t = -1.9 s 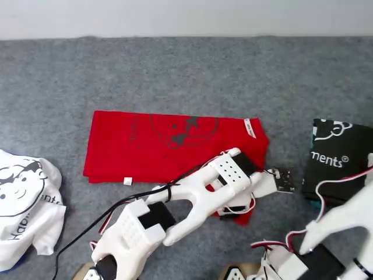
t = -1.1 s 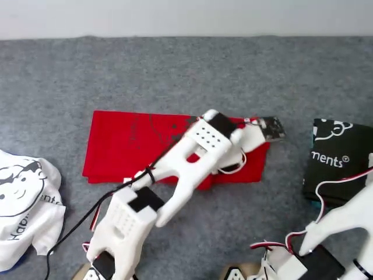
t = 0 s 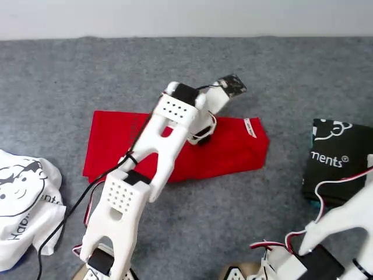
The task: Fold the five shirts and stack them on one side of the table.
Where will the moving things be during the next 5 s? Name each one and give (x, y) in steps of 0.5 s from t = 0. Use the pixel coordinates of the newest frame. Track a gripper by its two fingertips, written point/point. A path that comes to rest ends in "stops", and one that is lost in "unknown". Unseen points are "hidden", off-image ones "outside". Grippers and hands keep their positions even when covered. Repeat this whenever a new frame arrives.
red shirt: (175, 148) (175, 148) (175, 148) (175, 148) (175, 148) (175, 148) (173, 147) (164, 146) (169, 145) (194, 144) (206, 142)
left gripper: (196, 141)/(198, 142) (198, 138)/(205, 142) (180, 151)/(188, 161) (171, 133)/(181, 141) (97, 129)/(117, 131) (81, 152)/(109, 151) (84, 157)/(110, 157) (86, 150)/(96, 150) (106, 133)/(110, 133) (172, 129)/(176, 131) (218, 141)/(221, 144)

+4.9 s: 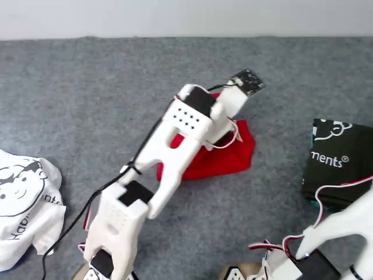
red shirt: (206, 142) (208, 144) (210, 146) stops
left gripper: (216, 142)/(219, 144) (225, 135)/(233, 141) (212, 128)/(223, 136) (181, 127)/(193, 134) (174, 138)/(185, 145) (168, 148)/(177, 155) (137, 150)/(148, 155) (92, 147)/(104, 149) (44, 168)/(57, 164) (21, 196)/(33, 189) (17, 199)/(29, 192)
right gripper: outside outside outside outside outside outside outside outside (240, 139)/(244, 137) (204, 137)/(208, 134) (191, 141)/(195, 138)

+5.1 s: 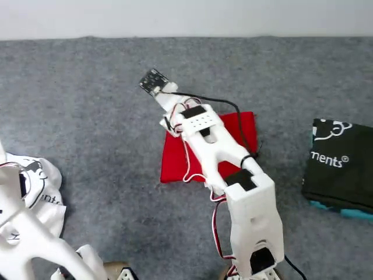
red shirt: (210, 149) (210, 149) (211, 149) (213, 149) (217, 148) (218, 148) (218, 148) (219, 148) (229, 151) (239, 155) (240, 149)
right gripper: (189, 142)/(192, 139) (211, 135)/(215, 133) (239, 132)/(244, 131) (260, 134)/(264, 133) (259, 134)/(263, 132) (250, 142)/(263, 140) (240, 151)/(265, 150) (230, 160)/(266, 160) (251, 154)/(271, 148) (273, 147)/(276, 136) (266, 136)/(268, 128)

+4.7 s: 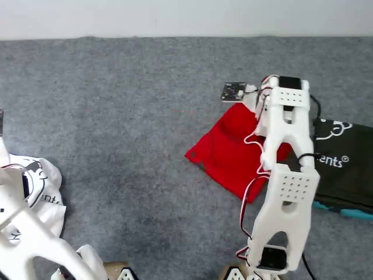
red shirt: (241, 151) (239, 148) (236, 145) (235, 145) (235, 145) (235, 145) (234, 144) (233, 142) (230, 146) (294, 128) (334, 135)
right gripper: (272, 141)/(273, 131) (262, 132)/(265, 126) (248, 125)/(252, 123) (225, 127)/(229, 125) (230, 121)/(239, 119) (238, 138)/(266, 136) (239, 144)/(268, 143) (238, 146)/(265, 146) (255, 143)/(260, 143) (307, 131)/(312, 131) (351, 142)/(356, 142)

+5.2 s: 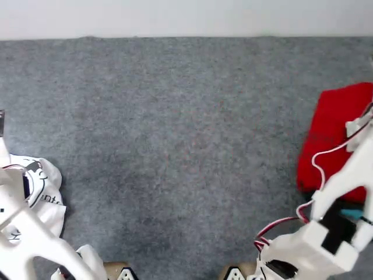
red shirt: (343, 142) (344, 151) (344, 155) (344, 157) (346, 155) (346, 154) (346, 155) stops
white shirt with cartoon face: (28, 206) (28, 206) (28, 206) (28, 206) (28, 206) (28, 206) (28, 206) (28, 206) (28, 205) (31, 190) (77, 154)
left gripper: (19, 202)/(32, 195) (19, 202)/(32, 195) (19, 202)/(32, 195) (19, 202)/(32, 195) (19, 202)/(32, 195) (20, 206)/(34, 200) (29, 219)/(46, 218) (34, 224)/(54, 227) (38, 223)/(47, 225) (38, 185)/(42, 185) (117, 111)/(121, 112)
right gripper: (363, 149)/(367, 150) (364, 158)/(368, 159) outside outside outside outside (335, 174)/(340, 176) (333, 181)/(338, 182) (332, 185)/(337, 186) stops

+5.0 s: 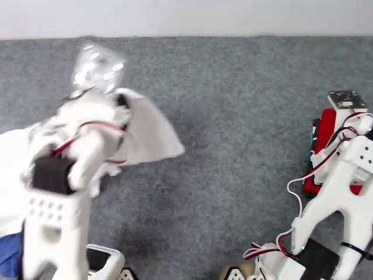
white shirt with cartoon face: (77, 154) (142, 155) (157, 157) (157, 157) (157, 157) (157, 157) (157, 157) (155, 156) (150, 156) (150, 153) (144, 148)
left gripper: (117, 111)/(121, 112) (199, 124)/(203, 128) (184, 117)/(195, 125) (112, 134)/(126, 141) (90, 162)/(104, 167) (83, 190)/(97, 194) (76, 219)/(89, 220) (65, 208)/(70, 208) (62, 188)/(66, 187) (63, 183)/(66, 183) (64, 181)/(67, 181)
right gripper: (332, 185)/(337, 186) (332, 185)/(337, 186) (303, 178)/(314, 176) (253, 182)/(274, 176) (243, 187)/(266, 178) (244, 191)/(266, 179) (245, 196)/(266, 181) (241, 198)/(255, 186) (235, 190)/(240, 186) (226, 162)/(230, 159) (219, 129)/(223, 127)

